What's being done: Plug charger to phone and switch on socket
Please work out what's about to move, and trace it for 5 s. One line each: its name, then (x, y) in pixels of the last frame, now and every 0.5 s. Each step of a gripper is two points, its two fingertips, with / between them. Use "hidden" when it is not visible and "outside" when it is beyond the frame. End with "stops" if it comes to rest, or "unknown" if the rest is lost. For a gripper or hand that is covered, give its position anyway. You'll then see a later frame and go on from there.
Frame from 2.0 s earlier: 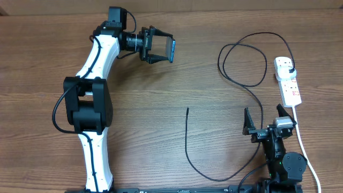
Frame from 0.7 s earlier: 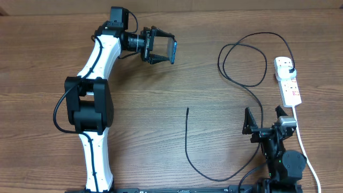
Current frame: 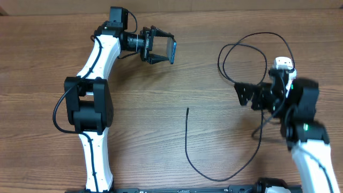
blue-screen smartphone: (171, 50) (171, 51) (175, 54) (183, 60) (191, 63) (200, 65) (208, 69) (217, 72) (219, 73) stops
robot's left gripper: (170, 55)/(173, 37) (170, 56)/(173, 38) (174, 60)/(180, 43) (182, 65)/(190, 49) (187, 67)/(196, 52) (197, 69)/(206, 54) (208, 71)/(219, 56) (215, 76)/(226, 60) (217, 78)/(229, 62) stops
robot's right gripper: (236, 84)/(258, 83) (224, 75)/(239, 76) (217, 71)/(233, 76) (209, 69)/(228, 75) (209, 68)/(228, 75) (208, 69)/(226, 77) (209, 69)/(227, 77) (214, 69)/(229, 76) (219, 70)/(226, 74) (221, 71)/(225, 73) (223, 72)/(224, 72)

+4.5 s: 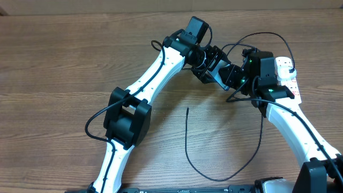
blue-screen smartphone: (219, 73) (220, 73) (220, 72) (227, 70) (235, 69) (225, 60) (215, 51) (211, 50) (206, 48) stops
robot's left gripper: (217, 78)/(229, 62) (218, 77)/(229, 61) (218, 77)/(229, 61) (216, 79)/(231, 57) (203, 70)/(216, 47) (196, 60)/(208, 37) (198, 56)/(209, 33) (200, 55)/(211, 30) (201, 55)/(212, 31) (202, 54)/(212, 33) (205, 52)/(212, 36)
robot's right gripper: (221, 71)/(225, 73) (223, 71)/(225, 72) (224, 72)/(224, 72) (224, 73)/(224, 73) (236, 70)/(236, 70) (232, 64)/(232, 64) (220, 54)/(220, 54) (213, 49)/(213, 49) (207, 50)/(207, 50) stops

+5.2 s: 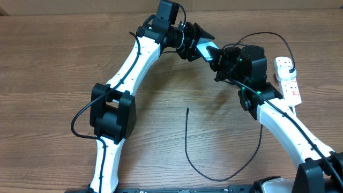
blue-screen smartphone: (207, 49) (207, 48) (207, 48) (191, 43) (161, 40) (147, 42) (146, 42) (146, 42) stops
robot's left gripper: (206, 52)/(213, 37) (210, 44)/(211, 42) (209, 43)/(210, 42) (198, 37)/(198, 37) (161, 32)/(161, 31) (156, 32)/(156, 32) (154, 33)/(154, 33) (154, 33)/(154, 33) stops
robot's right gripper: (208, 50)/(208, 50) (208, 50)/(208, 50) (208, 48)/(207, 52) (207, 38)/(211, 59) (204, 53)/(219, 65) (200, 74)/(220, 82) (202, 85)/(219, 89) (191, 100)/(208, 103) (183, 113)/(201, 114) (183, 115)/(199, 116) (182, 115)/(197, 117)

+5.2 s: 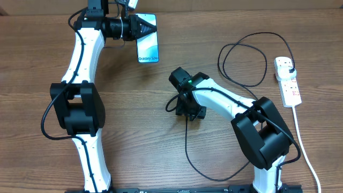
blue-screen smartphone: (147, 38) (147, 37) (147, 37) (143, 35) (136, 32) (148, 26) (152, 21) (148, 15) (159, 16) stops
black charger cable: (241, 98) (241, 98) (241, 98) (240, 97) (238, 94) (235, 91) (232, 87) (229, 83) stops
robot's left gripper: (155, 28)/(155, 28) (155, 27)/(155, 27) (155, 27)/(155, 27) (151, 25)/(151, 25) (141, 20)/(142, 20) (153, 18)/(153, 17) (163, 4)/(163, 4) outside outside stops
robot's right gripper: (182, 113)/(196, 115) (186, 114)/(192, 115) (187, 114)/(190, 115) (184, 115)/(184, 115) (171, 99)/(171, 99) (168, 86)/(168, 86) (163, 67)/(163, 67) (161, 56)/(161, 56) (161, 53)/(161, 53) (163, 51)/(163, 51) (163, 50)/(163, 50)

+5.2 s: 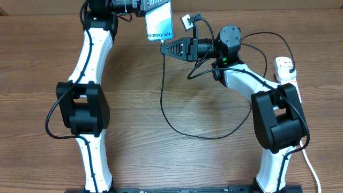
blue-screen smartphone: (159, 16) (159, 16) (160, 15) (161, 17) (160, 17) (160, 17) (162, 20) (156, 19) (144, 18) (146, 22) (148, 34)
black charger cable: (228, 81) (228, 81) (227, 81) (227, 81) (227, 81) (227, 81) (227, 82) (225, 82) (221, 82) (222, 83) (221, 86)
robot's left gripper: outside outside outside outside outside outside (173, 3)/(173, 3) (164, 2)/(164, 2) (154, 1)/(154, 1) (154, 5)/(154, 5) (156, 26)/(157, 25)
robot's right gripper: (163, 49)/(163, 49) (163, 48)/(163, 48) (163, 47)/(163, 47) (163, 47)/(163, 47) (162, 48)/(162, 48) (162, 48)/(162, 47) (165, 42)/(165, 41) (171, 37)/(172, 39) (192, 49)/(197, 61) (200, 60)/(209, 68) (211, 58)/(227, 65)

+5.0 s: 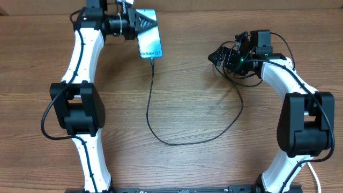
blue-screen smartphone: (148, 34) (156, 51) (162, 63) (164, 65) (166, 65) (166, 65) (166, 66) (166, 67) stops
black charger cable: (221, 86) (222, 90) (223, 93) stops
robot's left gripper: (156, 26)/(157, 25) (165, 39)/(165, 39) (169, 56)/(170, 56) (170, 59)/(170, 59) (172, 58)/(172, 58) (171, 58)/(171, 58) (170, 59)/(171, 59) (171, 60)/(171, 60) (170, 61)/(172, 60) (170, 62)/(174, 59) (169, 63)/(176, 57)

